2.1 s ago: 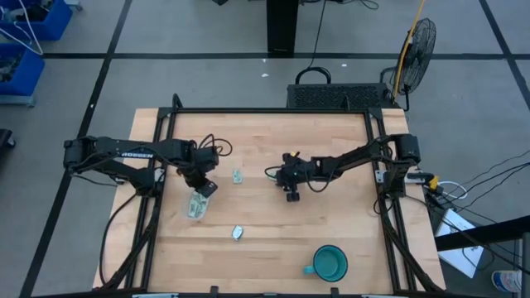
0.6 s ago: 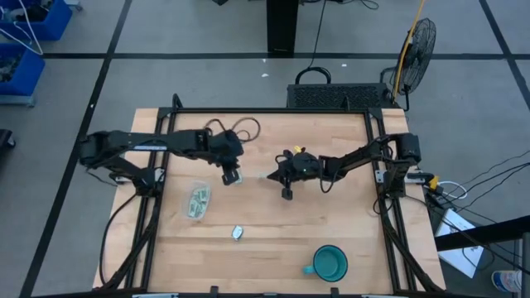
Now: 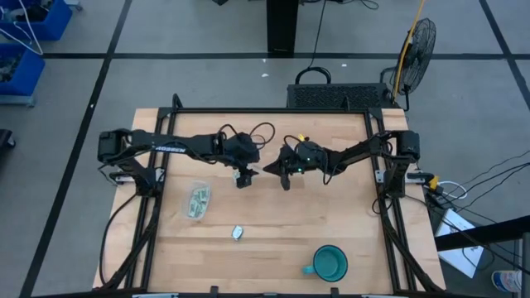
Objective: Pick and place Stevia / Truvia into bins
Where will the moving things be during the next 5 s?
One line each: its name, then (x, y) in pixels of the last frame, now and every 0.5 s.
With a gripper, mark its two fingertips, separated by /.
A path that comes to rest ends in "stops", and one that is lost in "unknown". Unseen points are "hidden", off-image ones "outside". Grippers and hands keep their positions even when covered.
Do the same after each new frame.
green and white sweetener packet: (258, 169) (257, 168) (246, 171) hidden (200, 200) stops
green and white sweetener packet: (237, 176) (237, 176) hidden (237, 176) (237, 176) (237, 176) (237, 176) (237, 176) (237, 177) (233, 181) (212, 191)
robot's left gripper: (256, 162)/(257, 173) (259, 165)/(260, 172) (255, 169)/(255, 169) (208, 182)/(208, 182) (194, 199)/(194, 199) (198, 202)/(201, 204) (228, 172)/(230, 174) (228, 167)/(233, 171) (230, 169)/(234, 172) (236, 177)/(237, 177) (208, 187)/(208, 187)
robot's right gripper: (264, 169)/(264, 169) (262, 167)/(262, 167) (262, 168)/(262, 166) (265, 166)/(265, 161) (266, 160)/(267, 156) stops

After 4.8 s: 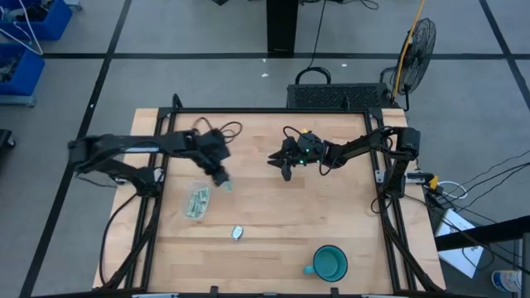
green and white sweetener packet: (227, 185) (197, 199) (198, 202) (197, 202) (197, 202) (197, 202) (197, 202) hidden hidden hidden hidden
robot's left gripper: (229, 180)/(229, 180) (190, 194)/(190, 194) (194, 197)/(195, 198) (206, 203)/(207, 206) (228, 205)/(228, 209) (236, 216)/(235, 220) (241, 220)/(239, 224) (238, 225)/(236, 229) (240, 227)/(238, 232) (242, 224)/(242, 228) (236, 221)/(235, 225)
robot's right gripper: (267, 161)/(268, 157) (268, 162)/(269, 158) (269, 158)/(270, 154) (269, 158)/(270, 154) (264, 160)/(265, 156) (265, 164)/(266, 160) (265, 166)/(266, 162) (265, 175)/(266, 170) (265, 177)/(266, 172) (264, 186)/(265, 182) (264, 186)/(265, 182)

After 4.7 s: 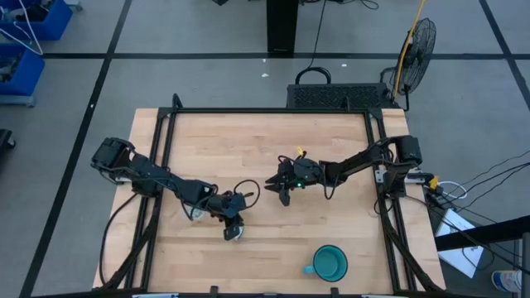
robot's left gripper: (242, 222)/(243, 226) (235, 218)/(234, 223) (237, 213)/(236, 218) (239, 217)/(238, 222) (251, 219)/(250, 223) (259, 217)/(258, 221) (260, 218)/(259, 223) (262, 216)/(260, 225) (261, 204)/(258, 224) (262, 193)/(262, 213) (250, 205)/(246, 224)

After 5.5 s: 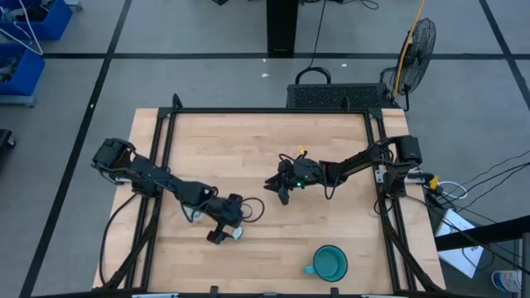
whitish sweetener packet: (238, 233) (238, 233) (238, 233) (238, 233) (236, 229) (220, 221) (202, 212) (198, 208) (197, 204) stops
robot's left gripper: (242, 219)/(233, 237) (241, 220)/(235, 234) (238, 225)/(232, 237) (239, 227)/(234, 238) (238, 230)/(236, 234) (217, 220)/(217, 222) (198, 201)/(198, 203) (198, 195)/(196, 205) (187, 173)/(186, 188) (168, 154)/(173, 166) (179, 148)/(181, 157)
robot's right gripper: (264, 186)/(265, 182) (264, 186)/(265, 182) (264, 186)/(265, 182) (263, 185)/(264, 181) (264, 186)/(265, 182) (264, 186)/(265, 182) (263, 186)/(265, 181) (264, 186)/(265, 182) (265, 189)/(264, 185) (298, 184)/(297, 179) (327, 186)/(324, 181)

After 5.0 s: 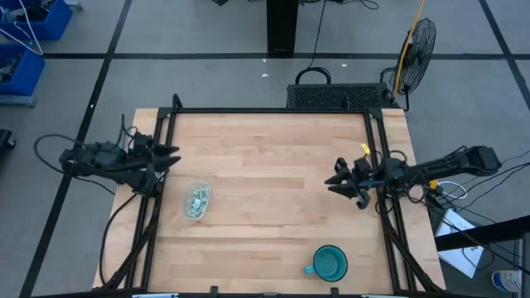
robot's left gripper: (179, 148)/(181, 157) (164, 130)/(165, 138) (165, 133)/(167, 139) (194, 171)/(188, 182) (203, 189)/(197, 200) (206, 187)/(201, 197) stops

